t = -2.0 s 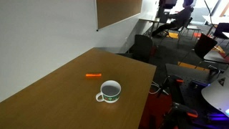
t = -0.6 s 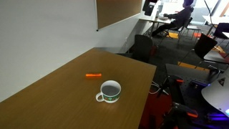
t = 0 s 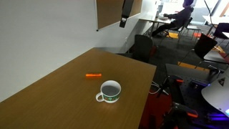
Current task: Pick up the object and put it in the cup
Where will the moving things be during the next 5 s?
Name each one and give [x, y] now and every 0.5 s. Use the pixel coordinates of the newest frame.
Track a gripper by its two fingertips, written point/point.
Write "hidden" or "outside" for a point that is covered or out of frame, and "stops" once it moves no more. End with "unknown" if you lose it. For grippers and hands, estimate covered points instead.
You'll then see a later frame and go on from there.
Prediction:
gripper: [122, 21]/[122, 26] [119, 42]/[118, 50] [119, 46]/[117, 53] [113, 48]/[111, 55] [106, 50]/[104, 56] [102, 59]/[100, 66] [100, 64]/[98, 72] [98, 66]/[96, 73] [97, 66]/[95, 73] [94, 66]/[91, 73] [96, 68]/[93, 75]

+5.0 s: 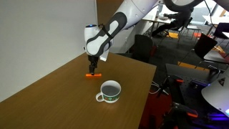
orange marker: [94, 75] [94, 75] [94, 75] [93, 74] [93, 67] [96, 62] [100, 64] [102, 68] [99, 69] [96, 72] [102, 74]
gripper: [96, 68]/[93, 75] [96, 70]/[94, 77] [95, 74]/[94, 77] [94, 74]/[94, 75] [94, 66]/[93, 68] [97, 62]/[97, 63] [100, 64]/[101, 65] [102, 68]/[103, 69] [100, 68]/[101, 69] [94, 73]/[97, 74] [101, 76]/[104, 77]

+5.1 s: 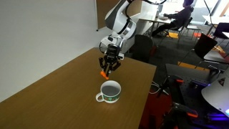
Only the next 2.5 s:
orange marker: [104, 75] [106, 78] [107, 84] [108, 87] [110, 90] [112, 93]
gripper: [104, 76]/[107, 77] [106, 79]/[109, 79] [106, 85]/[109, 85] [105, 86]/[112, 86] [97, 80]/[111, 82] [96, 71]/[112, 75]

